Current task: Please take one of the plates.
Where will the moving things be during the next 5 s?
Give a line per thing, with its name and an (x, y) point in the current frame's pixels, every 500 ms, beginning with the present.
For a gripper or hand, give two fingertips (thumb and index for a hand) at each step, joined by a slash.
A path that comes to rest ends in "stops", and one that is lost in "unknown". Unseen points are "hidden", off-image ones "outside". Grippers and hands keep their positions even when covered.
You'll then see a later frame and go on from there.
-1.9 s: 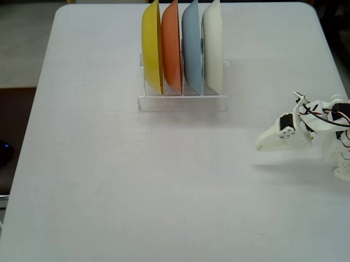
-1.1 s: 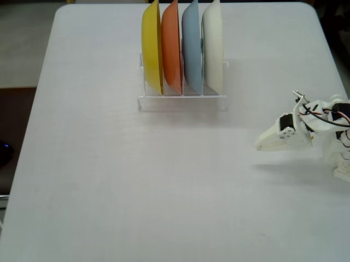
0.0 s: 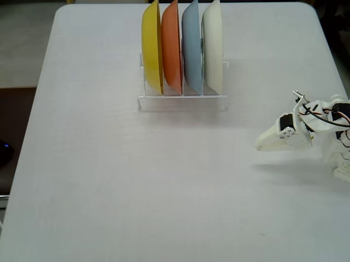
cream white plate: (213, 47) (213, 47) (213, 47) (213, 47) (213, 47) (213, 47) (213, 47) (213, 47) (216, 45) (220, 40) (227, 25)
gripper: (256, 143)/(256, 143) (258, 138)/(258, 138) (257, 104)/(257, 104) (242, 66)/(241, 66) (242, 36)/(235, 29) (232, 24)/(221, 15) (225, 20)/(214, 10) (217, 24)/(208, 16) (216, 20)/(216, 20) (223, 5)/(223, 5) outside

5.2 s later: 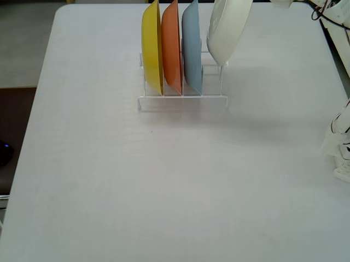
cream white plate: (230, 17) (242, 11) (250, 31) (231, 59) (192, 63) (160, 60) (147, 60) (145, 62) (142, 63) (131, 63) (108, 70)
human hand: outside outside outside outside outside outside outside outside (88, 24)/(102, 25) (79, 19)/(93, 23) (58, 23)/(72, 27)
gripper: outside outside outside (272, 1)/(272, 0) (229, 1)/(229, 1) (203, 1)/(203, 0) (196, 3)/(196, 2) (194, 8)/(194, 8) (194, 8)/(194, 8) (192, 8)/outside (193, 17)/outside

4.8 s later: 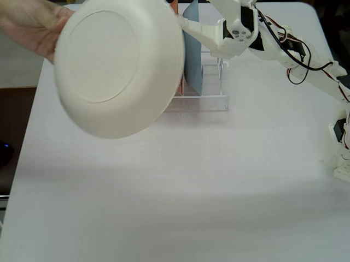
cream white plate: (119, 66) (91, 77) (63, 88) (54, 92) (1, 112) hidden hidden hidden hidden hidden hidden
human hand: (68, 19)/(82, 23) (43, 29)/(58, 32) (19, 40)/(34, 41) (11, 42)/(26, 44) outside outside outside outside outside outside outside
gripper: (192, 11)/outside (207, 24)/outside (225, 47)/(230, 20) (242, 69)/(242, 68) (251, 89)/(251, 89) (258, 111)/(258, 111) (261, 127)/(261, 127) (261, 137)/(261, 137) (258, 142)/(258, 141) (252, 140)/(252, 139) (254, 142)/(254, 142)

